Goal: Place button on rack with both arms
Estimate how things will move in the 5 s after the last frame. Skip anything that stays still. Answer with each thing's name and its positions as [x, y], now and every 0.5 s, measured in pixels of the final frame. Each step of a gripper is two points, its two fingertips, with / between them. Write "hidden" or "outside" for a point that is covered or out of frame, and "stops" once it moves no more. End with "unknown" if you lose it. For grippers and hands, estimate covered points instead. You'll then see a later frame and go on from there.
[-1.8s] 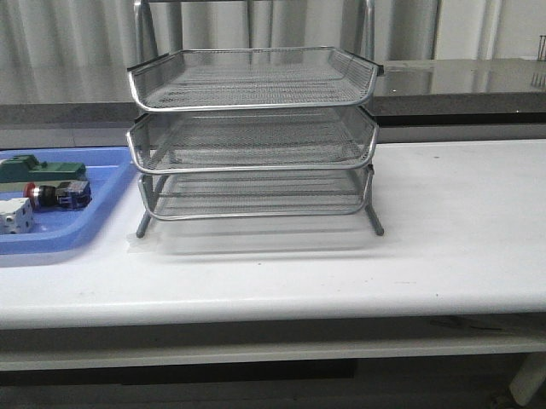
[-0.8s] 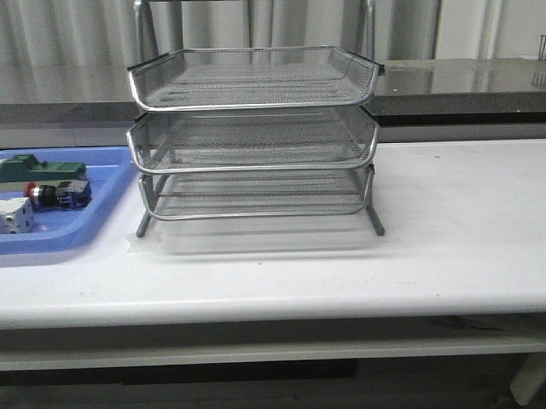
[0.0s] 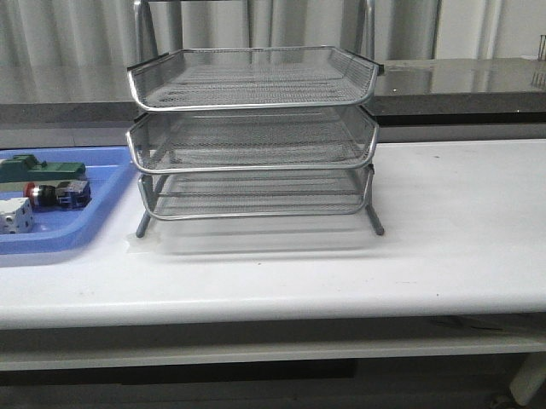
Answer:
silver mesh rack tray: [253, 139] [253, 139] [253, 139] [253, 139] [253, 139] [252, 138] [251, 144] [250, 151] [251, 165] [249, 173] [247, 175]
robot's right gripper: outside outside [462, 88]/[493, 120] [396, 130]/[415, 163] [336, 148]/[354, 179] [333, 149]/[343, 166] [337, 165]/[342, 176] [344, 186]/[350, 198] [363, 213]/[370, 227] [368, 213]/[394, 249] [372, 166]/[407, 212]

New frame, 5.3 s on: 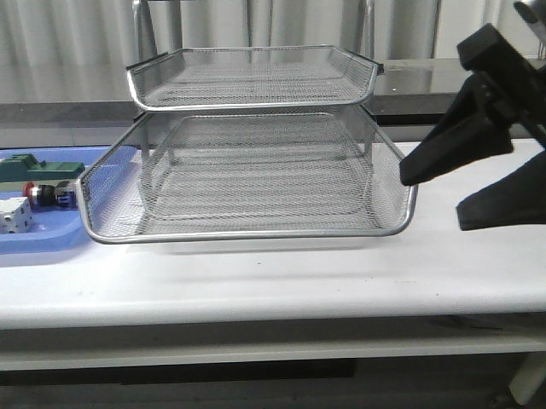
robot's left gripper: outside outside outside outside outside outside outside outside outside outside/[1, 111] [30, 123]/[56, 147]
robot's right gripper: [412, 175]/[457, 214] outside outside outside stops

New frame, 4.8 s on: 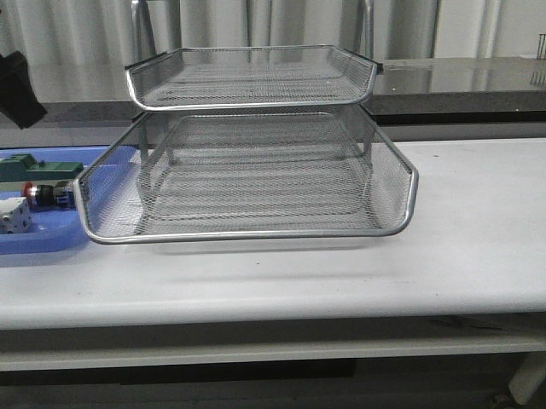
red push button switch: [57, 195] [57, 195] [57, 195] [57, 195] [56, 195] [48, 167] [29, 77] [60, 23] [125, 11] [189, 54] [219, 123]
robot's left gripper: [10, 105]/[40, 131] [49, 146]/[70, 168] [53, 182]/[71, 205] [58, 205]/[75, 229] [63, 207]/[73, 220] [60, 198]/[68, 209] [29, 97]/[38, 108] outside outside [218, 73]/[223, 87] [241, 143]/[247, 158]

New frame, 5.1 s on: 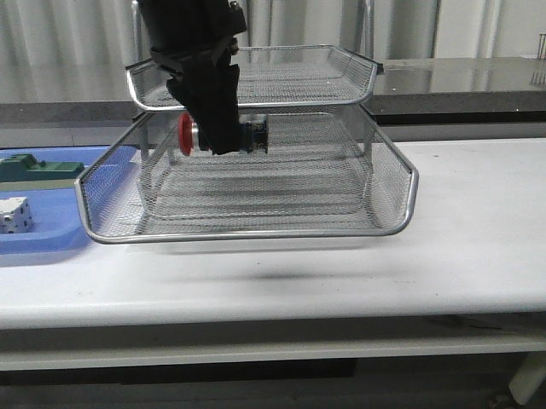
red push button switch: [224, 134] [229, 154] [227, 165] stops
robot's left gripper: [246, 147]/[253, 162] [251, 141]/[262, 164] [244, 132]/[257, 153] outside outside outside outside outside outside stops

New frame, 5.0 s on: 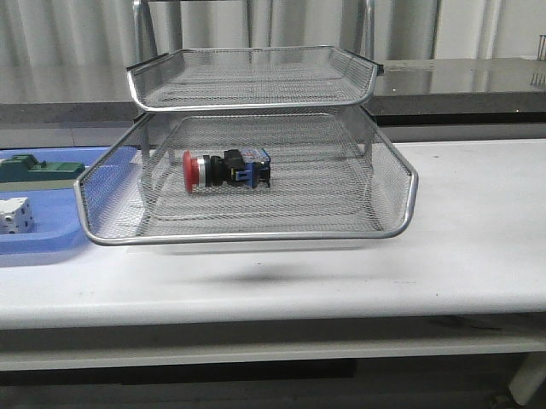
red push button switch: [227, 169] [227, 169] [227, 169] [233, 160] [237, 136] [238, 129] stops
silver mesh rack tray: [247, 176] [247, 176] [247, 176] [251, 166] [253, 144] [252, 138] stops
robot's right gripper: outside [446, 200]/[446, 200] [349, 281]/[349, 281] [316, 270]/[316, 270] [271, 220]/[271, 220] [265, 190]/[265, 190] [271, 192]/[271, 192] [333, 150]/[333, 150] [532, 38]/[532, 38] outside outside

